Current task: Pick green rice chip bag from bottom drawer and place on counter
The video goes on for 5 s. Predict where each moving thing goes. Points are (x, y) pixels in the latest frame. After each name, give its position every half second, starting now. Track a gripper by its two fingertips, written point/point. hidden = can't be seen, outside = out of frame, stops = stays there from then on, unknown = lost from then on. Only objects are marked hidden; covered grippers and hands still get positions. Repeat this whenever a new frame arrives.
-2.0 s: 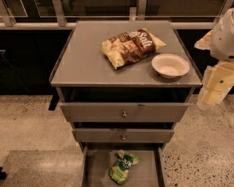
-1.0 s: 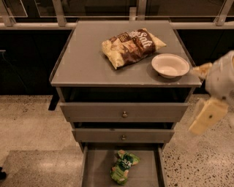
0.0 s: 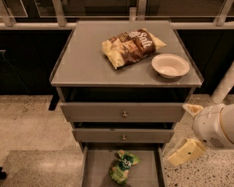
robot gripper: (183, 106)/(166, 161) (184, 133)/(164, 180) (178, 153)/(161, 186) (175, 162)/(161, 186) (170, 160)/(157, 186) (162, 158)/(151, 186) (155, 157)/(145, 186) (154, 159)/(144, 186) (150, 159)/(138, 186) (146, 159)/(135, 186) (143, 158)/(132, 186)

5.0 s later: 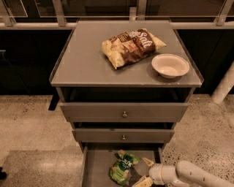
green rice chip bag: (124, 167) (124, 167) (124, 167) (123, 167) (122, 167) (121, 170) (120, 172) (119, 175) (119, 176) (123, 174) (133, 169)
robot gripper: (143, 158)/(132, 186) (138, 154)/(128, 181) (134, 149)/(124, 176) (130, 150)/(119, 175) (128, 152)/(116, 176) (126, 154)/(116, 172) (123, 157)/(116, 168) (120, 160)/(118, 166) (119, 162)/(118, 165) (123, 160)/(123, 164) (136, 157)/(136, 161)

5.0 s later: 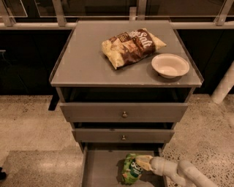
green rice chip bag: (133, 169) (145, 168) (153, 161) (152, 158) (151, 154) (147, 149) (137, 141) (136, 136) (134, 131) (131, 127) (129, 122)
robot gripper: (136, 157)/(136, 161) (150, 156)/(150, 160) (160, 149)/(160, 153) (158, 145)/(158, 149) (156, 141)/(156, 144) (151, 135)/(151, 139) (137, 127)/(138, 131) (134, 123)/(135, 127) (130, 118)/(132, 122) (127, 113)/(128, 118) (123, 108)/(125, 113)

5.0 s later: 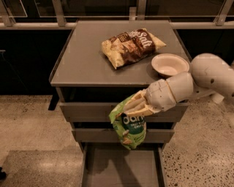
green rice chip bag: (129, 122) (124, 110) (115, 90) (108, 75) (106, 76) (101, 76) (92, 75) (78, 65) (79, 53) (83, 51) (87, 50)
robot gripper: (123, 108)/(125, 113) (116, 93)/(118, 98) (106, 68)/(108, 73) (99, 50)/(101, 55) (97, 51)/(99, 55) (92, 52)/(94, 56) (82, 51)/(85, 55) (68, 43)/(71, 46) (69, 30)/(72, 33) (73, 29)/(76, 32) (76, 28)/(80, 30)

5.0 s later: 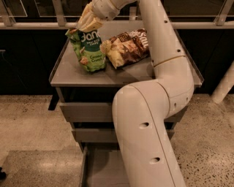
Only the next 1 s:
robot gripper: (76, 28)/(80, 30) (76, 23)/(83, 34) (73, 6)/(91, 46)

